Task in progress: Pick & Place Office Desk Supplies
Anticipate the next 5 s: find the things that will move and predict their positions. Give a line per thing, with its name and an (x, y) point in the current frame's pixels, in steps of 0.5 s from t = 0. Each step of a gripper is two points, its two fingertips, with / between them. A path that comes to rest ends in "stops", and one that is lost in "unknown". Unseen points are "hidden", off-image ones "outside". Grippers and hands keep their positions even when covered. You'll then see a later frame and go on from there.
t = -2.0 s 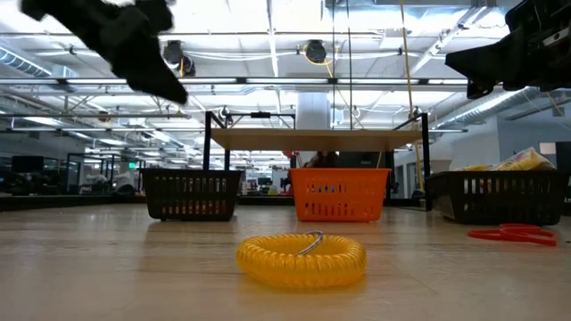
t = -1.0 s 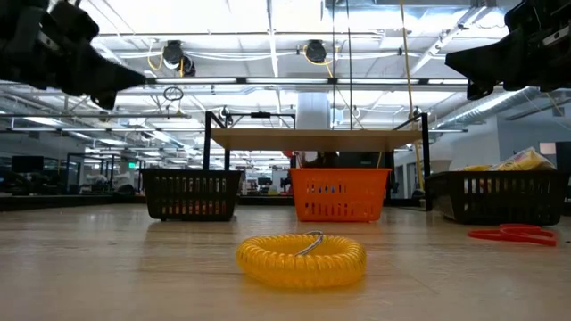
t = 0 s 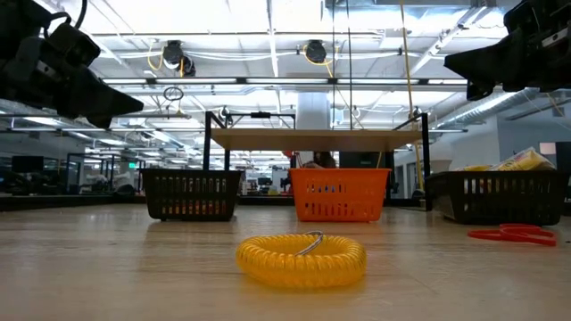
yellow coil keychain: (301, 260) (301, 260) (301, 260) (301, 260) (301, 260) (301, 260) (301, 260) (301, 260) (301, 257) (300, 241) hidden
robot's left gripper: (140, 108)/(140, 108) (144, 110)/(143, 109) (144, 109)/(144, 108) (142, 110)/(141, 109) (142, 111)/(141, 109) (125, 106)/(124, 104) (126, 121)/(126, 121) (124, 115)/(123, 114) stops
robot's right gripper: (448, 55)/(448, 55) (448, 55)/(448, 55) (448, 55)/(448, 55) (448, 53)/(447, 53) (426, 36)/(426, 36) (353, 16)/(353, 16) (291, 79)/(295, 94) (306, 99)/(310, 122) (321, 223)/(323, 223) (317, 239)/(317, 239) outside

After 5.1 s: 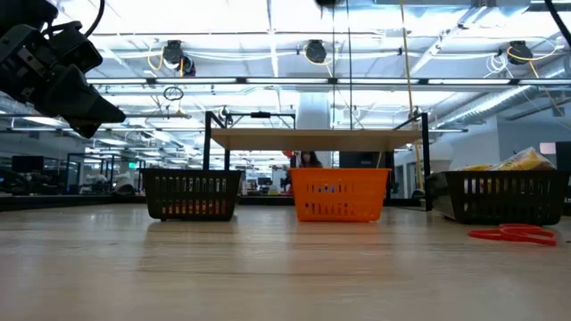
yellow coil keychain: hidden hidden (409, 5) (419, 14) (422, 27) (387, 66) (335, 128) (330, 156) hidden hidden hidden
robot's left gripper: (123, 118)/(122, 117) (140, 99)/(139, 97) (149, 71)/(148, 71) (148, 74)/(148, 73) (144, 77)/(143, 76) (143, 86)/(142, 85) (143, 87)/(142, 86) (141, 91)/(140, 90) (138, 104)/(137, 103) (135, 97)/(135, 97) (130, 108)/(129, 108)
robot's right gripper: outside outside (400, 1)/(400, 1) (414, 4)/(414, 4) (426, 26)/(426, 26) (369, 51)/(369, 51) (337, 130)/(337, 130) (332, 121)/(336, 124) (379, 45)/(379, 49) (411, 36)/(411, 36) (431, 21)/(431, 21)

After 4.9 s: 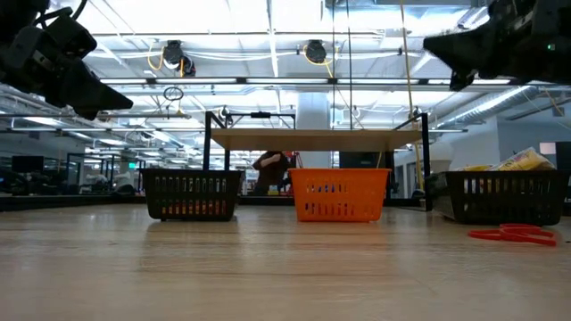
robot's left gripper: (131, 105)/(130, 104) (130, 114)/(129, 113) (128, 128)/(128, 127) (126, 126)/(126, 126) (125, 126)/(125, 126) (126, 126)/(125, 125) (126, 126)/(125, 125) (126, 126)/(125, 125) (126, 126)/(125, 125) (126, 126)/(125, 125) (132, 120)/(132, 119)
robot's right gripper: (428, 24)/(428, 24) (439, 31)/(439, 31) (437, 50)/(437, 50) (435, 51)/(435, 51) (434, 53)/(434, 53) (434, 53)/(434, 53) (434, 52)/(434, 52) (414, 13)/(414, 13) (391, 53)/(391, 53) (390, 70)/(390, 70) (402, 75)/(402, 75)

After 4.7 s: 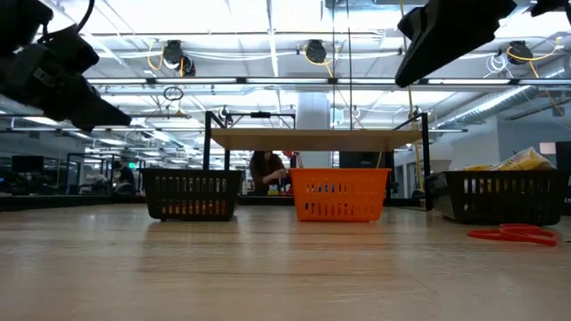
large red rubber band: (514, 235) (514, 235) (514, 235) (514, 235) (514, 235) (514, 235) (514, 235) (514, 235) (514, 235) (516, 237) (456, 175)
robot's right gripper: (397, 71)/(397, 71) (404, 75)/(404, 75) (406, 68)/(406, 68) (410, 50)/(410, 51) (400, 60)/(399, 60) (407, 49)/(394, 55) (463, 75)/(438, 84) (532, 167)/(489, 167) (515, 216)/(477, 207) (467, 212)/(465, 211) (401, 93)/(401, 94)

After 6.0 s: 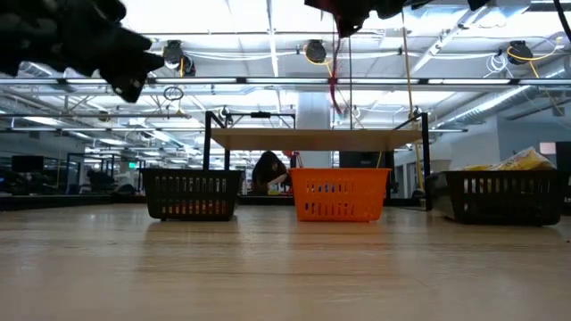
large red rubber band: (335, 52) (301, 52) (294, 62) (293, 76) (288, 78) (236, 83) (186, 97) (194, 155) (198, 205) stops
robot's left gripper: (163, 59)/(150, 44) (240, 46)/outside (292, 58)/(289, 11) (296, 61)/(298, 20) (296, 48)/(296, 47) (258, 20)/(258, 20) (190, 52)/(190, 52) (209, 124)/(209, 124) (200, 151)/(196, 145) (172, 82)/(161, 68) (133, 43)/(132, 43)
robot's right gripper: outside (300, 2)/(300, 2) (301, 15)/(301, 15) (300, 20)/(300, 20) (301, 21)/(301, 21) outside outside (415, 27)/(414, 28) (412, 36)/(412, 36) (416, 29)/(416, 29) (434, 19)/(434, 19)

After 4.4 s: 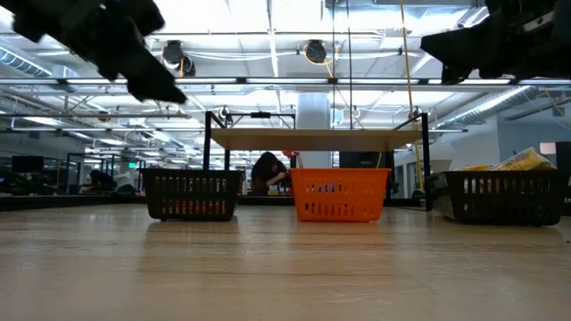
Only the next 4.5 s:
robot's left gripper: (186, 98)/(174, 81) (136, 42)/(135, 42) (122, 60)/(121, 60) (125, 79)/(125, 79) (129, 96)/(128, 96) (131, 118)/(131, 118) (132, 132)/(132, 132) (126, 115)/(126, 115) (134, 113)/(133, 112) (150, 94)/(149, 93)
robot's right gripper: (420, 27)/(420, 27) (429, 24)/(429, 24) (447, 18)/(447, 18) (446, 42)/(446, 42) (445, 46)/(445, 46) (442, 54)/(442, 54) stops

